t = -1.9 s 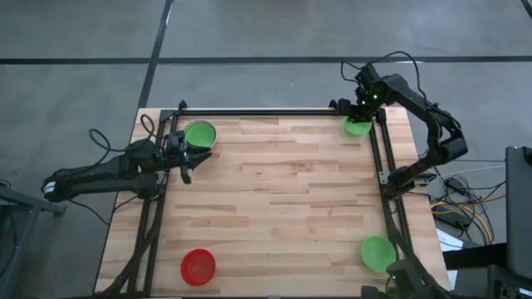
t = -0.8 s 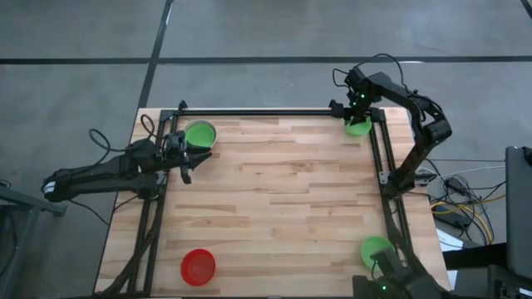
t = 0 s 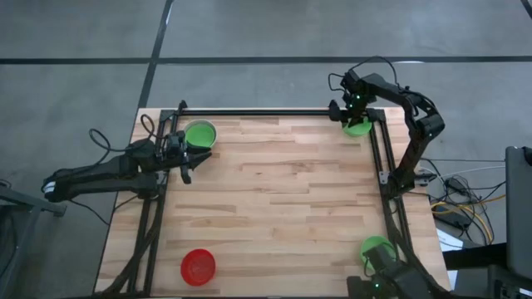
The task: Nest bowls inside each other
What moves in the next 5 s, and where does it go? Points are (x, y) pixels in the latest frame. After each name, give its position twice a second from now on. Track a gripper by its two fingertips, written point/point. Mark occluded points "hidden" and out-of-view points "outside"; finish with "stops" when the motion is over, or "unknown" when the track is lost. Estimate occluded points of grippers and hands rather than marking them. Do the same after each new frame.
green bowl: (357, 125) (359, 124) (359, 124) (359, 124) (359, 125) (358, 127) (345, 119) (329, 110) (311, 110) (289, 114) (267, 126)
robot's right gripper: (342, 127)/(346, 127) (344, 126)/(348, 126) (345, 126)/(350, 126) (345, 129)/(349, 129) (345, 130)/(347, 130) (344, 129)/(344, 129) (334, 118)/(334, 118) (316, 114)/(316, 114) (301, 118)/(301, 118) (282, 124)/(282, 124) (260, 137)/(260, 137)

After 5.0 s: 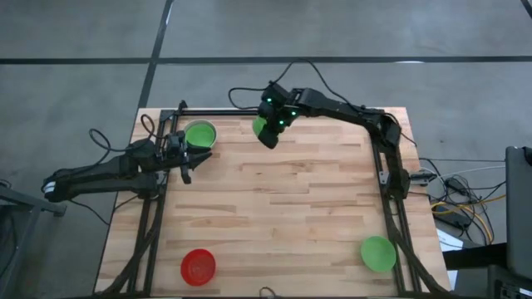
green bowl: (267, 126) (251, 130) (249, 136) (260, 140) (260, 139) (262, 144) (267, 141) (264, 151) (270, 151) (273, 148) (274, 145)
robot's right gripper: (260, 137)/(260, 137) (247, 142)/(247, 142) (246, 147)/(246, 147) (257, 149)/(257, 149) (261, 148)/(261, 148) (266, 160)/(266, 160) (269, 155)/(269, 155) (272, 164)/(272, 164) (281, 165)/(281, 165) (284, 157)/(284, 157) (287, 156)/(287, 156)

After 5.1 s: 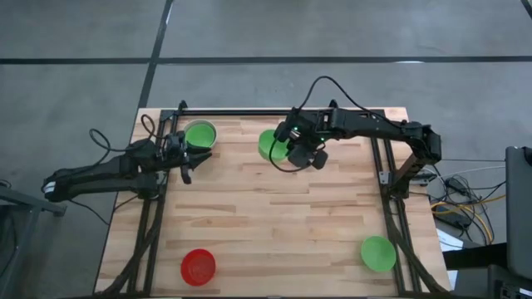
green bowl: (274, 145) (272, 147) (270, 147) (270, 154) (271, 161) (272, 163) (271, 162) (270, 161) (268, 163) (266, 167) (266, 167)
robot's left gripper: (213, 150)/(214, 154) (213, 150)/(214, 154) (213, 150)/(214, 154) (213, 150)/(214, 154) (213, 150)/(214, 154) (213, 150)/(214, 154) (213, 149)/(214, 153) (217, 157)/(218, 160) (220, 152)/(219, 152) (223, 156)/(224, 155) (225, 154)/(228, 154)
robot's right gripper: (286, 156)/(286, 156) (284, 157)/(284, 157) (282, 157)/(282, 157) (282, 166)/(282, 166) (284, 171)/(284, 171) (286, 172)/(286, 172) (285, 170)/(285, 170) (283, 172)/(283, 172) stops

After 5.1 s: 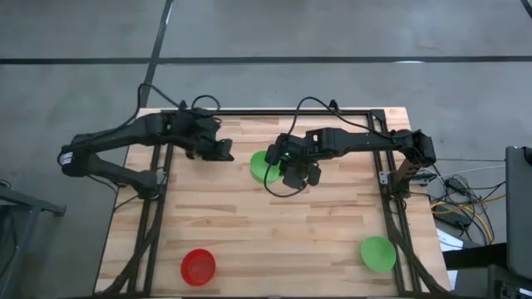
robot's left gripper: (228, 157)/(232, 157) (244, 156)/(247, 156) (246, 164)/(250, 164) stops
robot's right gripper: (280, 175)/(280, 175) (280, 176)/(280, 176) (280, 177)/(280, 176) (276, 176)/(276, 176) (276, 176)/(276, 176) (276, 176)/(275, 176) (275, 176)/(275, 176) (273, 176)/(270, 174) (275, 176)/(269, 173) (278, 167)/(273, 163) (281, 162)/(276, 158)

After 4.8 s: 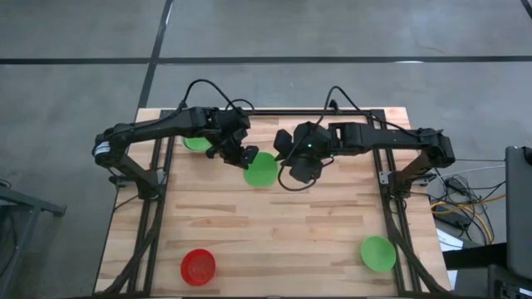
green bowl: (260, 169) (259, 168) (244, 149) (229, 147) (218, 141) (208, 137) (200, 134) stops
robot's left gripper: (246, 166)/(247, 166) (246, 164)/(246, 164) (230, 147)/(230, 147) (214, 144)/(214, 144) (202, 139)/(202, 139) (194, 136)/(194, 136) (186, 131)/(186, 131) (183, 128)/(183, 128) (185, 133)/(185, 133) (183, 130)/(183, 130) (183, 134)/(183, 134)
robot's right gripper: (280, 164)/(275, 160) (284, 143)/(280, 140) (282, 154)/(279, 149) (278, 161)/(276, 158) (288, 156)/(286, 153) (291, 166)/(290, 164) stops

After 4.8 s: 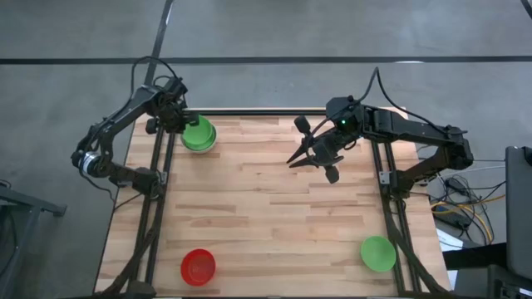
green bowl: (196, 131) (197, 132) (198, 133) (198, 137) (198, 141) (202, 140) (205, 139) (205, 140) (207, 141) stops
gray bowl: (198, 138) (198, 138) (198, 138) (198, 140) (198, 142) (201, 143) (203, 143) (203, 143) (206, 143) stops
green bowl: (199, 138) (199, 138) (199, 138) (198, 140) (198, 142) (201, 143) (203, 142) (203, 142) (207, 143) stops
robot's left gripper: (183, 131)/(183, 131) (184, 135)/(184, 135) (186, 133)/(187, 133) (186, 134)/(187, 134) (184, 146)/(185, 145) (190, 138)/(191, 138) (191, 135)/(192, 135) (191, 137)/(192, 137) (194, 144)/(195, 144) (196, 141)/(197, 141) (197, 139)/(198, 139)

